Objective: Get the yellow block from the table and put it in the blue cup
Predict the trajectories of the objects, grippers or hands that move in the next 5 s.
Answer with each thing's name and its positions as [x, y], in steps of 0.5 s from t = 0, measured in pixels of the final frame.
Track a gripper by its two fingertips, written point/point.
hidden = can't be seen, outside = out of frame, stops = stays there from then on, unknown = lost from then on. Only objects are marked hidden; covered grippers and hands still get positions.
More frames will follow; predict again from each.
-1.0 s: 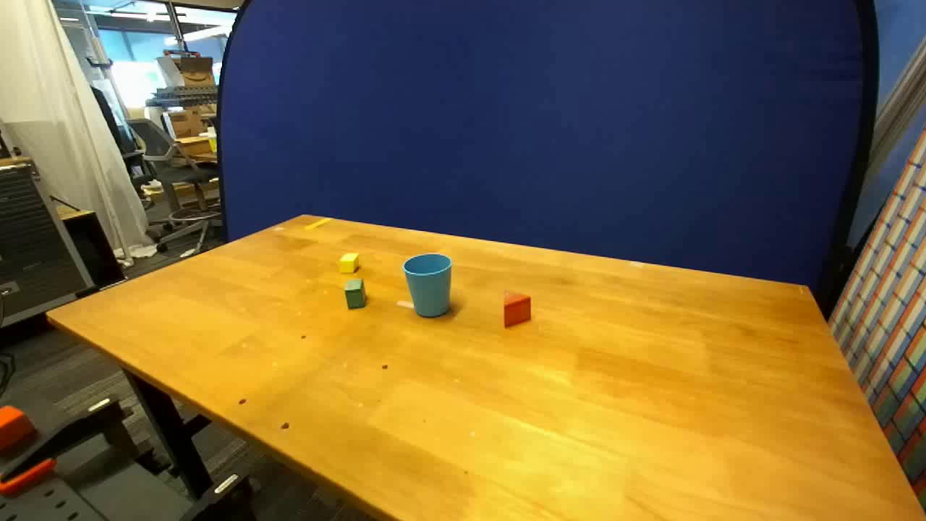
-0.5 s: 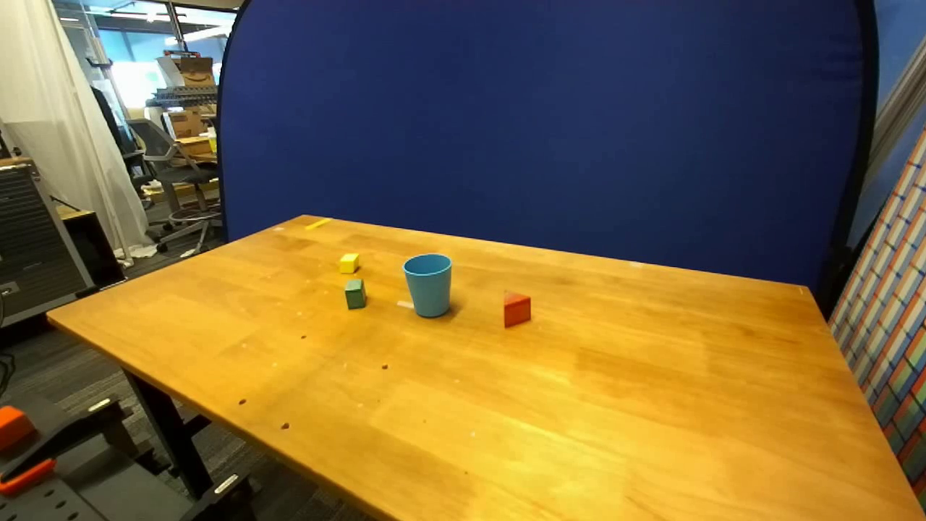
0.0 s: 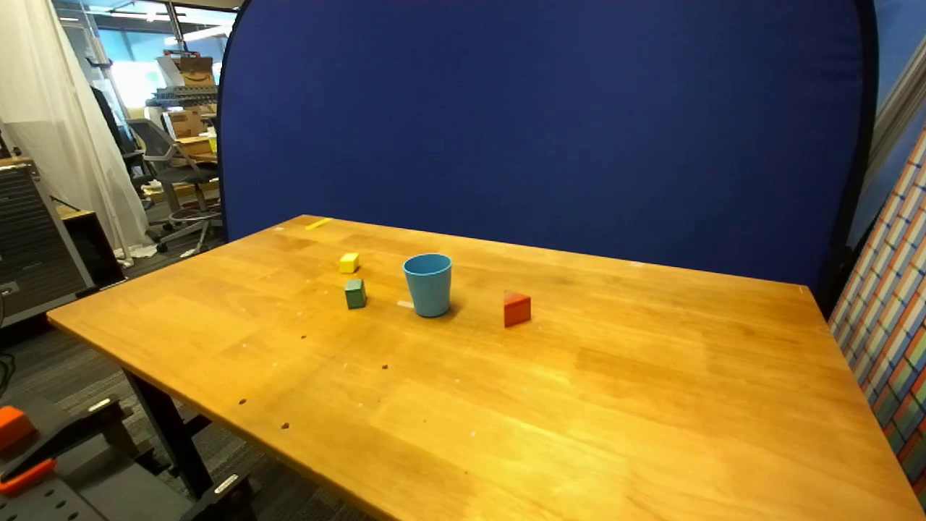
yellow block: [349, 263] [349, 263] [349, 263] [349, 263] [349, 263] [348, 263] [345, 262] [336, 263] [356, 256] [422, 224] [453, 218]
gripper: outside [307, 151]/[232, 174] [320, 234]/[258, 247] [334, 256]/[281, 267] [353, 260]/[304, 271] [357, 268]/[312, 279] [357, 269]/[314, 281] [349, 266]/[315, 277] [357, 263]/[342, 269] [439, 227]/[423, 236] [475, 221]/[456, 230]

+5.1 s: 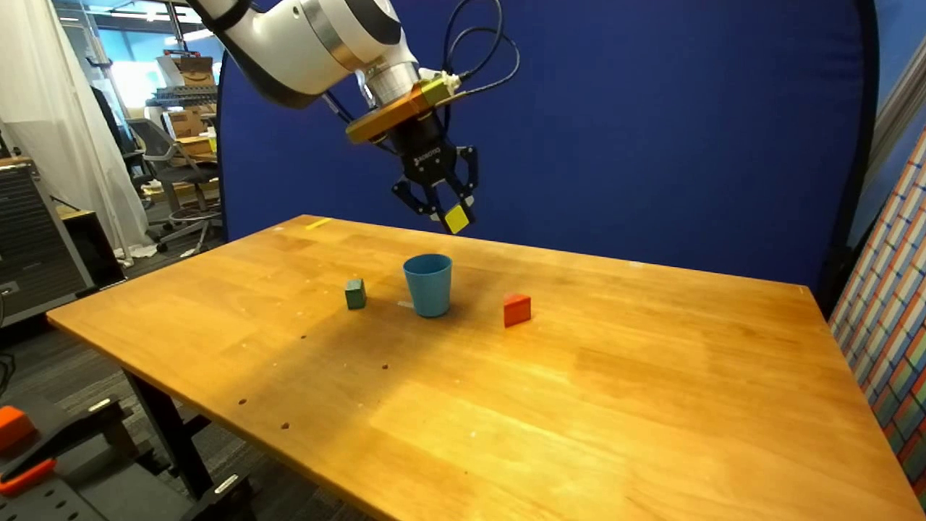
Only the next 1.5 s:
yellow block: [456, 219] [442, 232] [426, 239] hidden
gripper: [473, 224]/[454, 233] [460, 239]/[440, 247] [442, 246]/[422, 252] [444, 241]/[407, 253]

